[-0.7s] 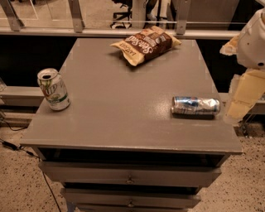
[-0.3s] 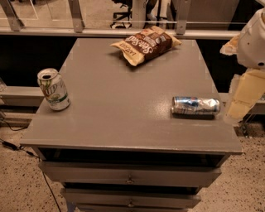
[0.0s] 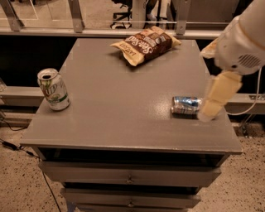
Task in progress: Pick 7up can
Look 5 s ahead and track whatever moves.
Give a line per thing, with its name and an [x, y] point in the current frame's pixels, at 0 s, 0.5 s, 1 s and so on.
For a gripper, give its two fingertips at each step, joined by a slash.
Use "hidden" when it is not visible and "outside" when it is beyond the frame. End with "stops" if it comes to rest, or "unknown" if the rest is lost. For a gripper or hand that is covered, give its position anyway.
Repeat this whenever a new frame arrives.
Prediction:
white and green 7up can: [54, 90] [54, 90] [54, 90] [54, 90] [54, 90] [54, 90] [54, 90] [54, 90] [54, 90] [53, 90] [59, 84]
robot gripper: [204, 118]/[202, 54] [156, 113]/[162, 58] [138, 111]/[147, 58] [130, 110]/[141, 58] [112, 108]/[128, 58] [87, 101]/[105, 55] [65, 100]/[84, 56] [48, 102]/[67, 61] [37, 106]/[54, 70] [39, 97]/[51, 78] [46, 87]/[57, 73]

